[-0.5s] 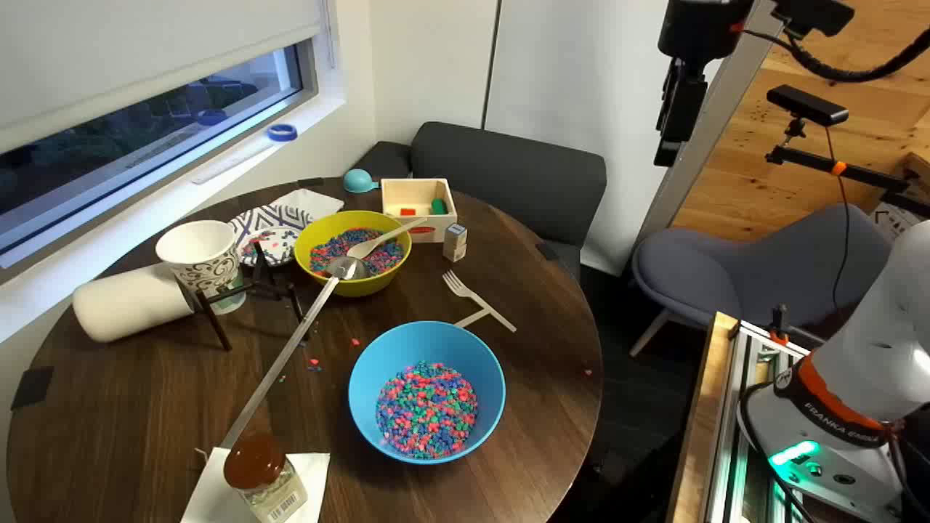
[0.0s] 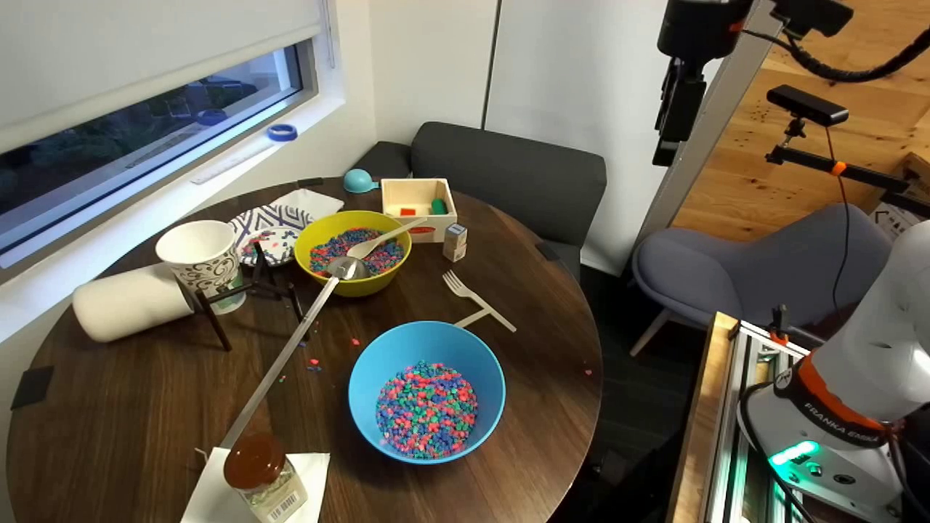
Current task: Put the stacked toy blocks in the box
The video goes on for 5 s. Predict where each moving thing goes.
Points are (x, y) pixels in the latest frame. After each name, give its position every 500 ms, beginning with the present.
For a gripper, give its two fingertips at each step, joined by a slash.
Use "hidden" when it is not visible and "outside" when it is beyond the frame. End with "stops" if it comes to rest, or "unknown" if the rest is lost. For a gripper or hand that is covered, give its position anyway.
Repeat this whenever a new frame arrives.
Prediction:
stacked toy blocks: (455, 243) (455, 243) (455, 243) (455, 243) (455, 243) (455, 243) (455, 243) (454, 238) (451, 210) (450, 180) (438, 186)
gripper: (661, 129)/(660, 162) (590, 156)/(579, 184) (539, 191)/(519, 214) (509, 209)/(486, 230) (487, 223)/(461, 243) (473, 239)/(446, 257) (466, 243)/(448, 256) (463, 243)/(452, 251) (459, 203)/(448, 210) (460, 182)/(449, 188) (442, 188)/(431, 194)

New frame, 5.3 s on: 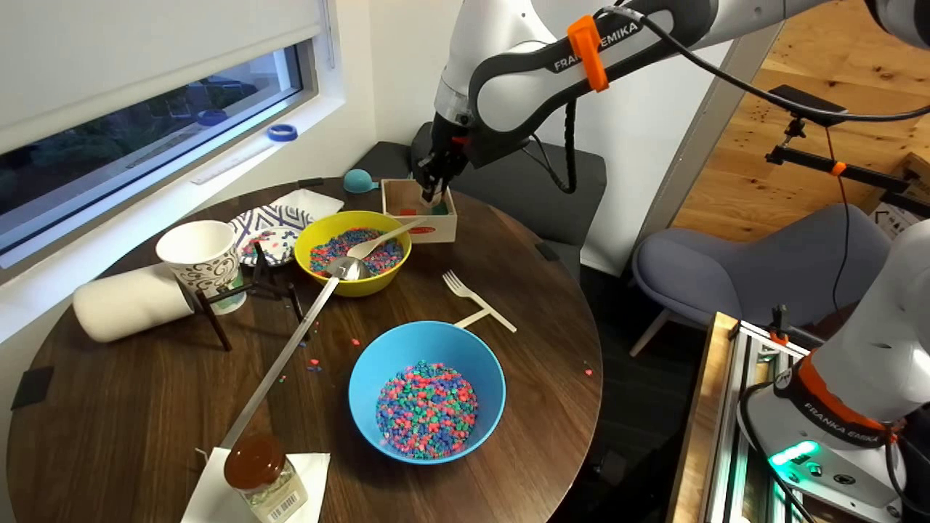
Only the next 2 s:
stacked toy blocks: (433, 189) (423, 202) (423, 208) stops
gripper: (439, 193)/(428, 198) (435, 189)/(420, 198) (463, 157)/(435, 173) (506, 129)/(478, 146) (513, 118)/(489, 137)

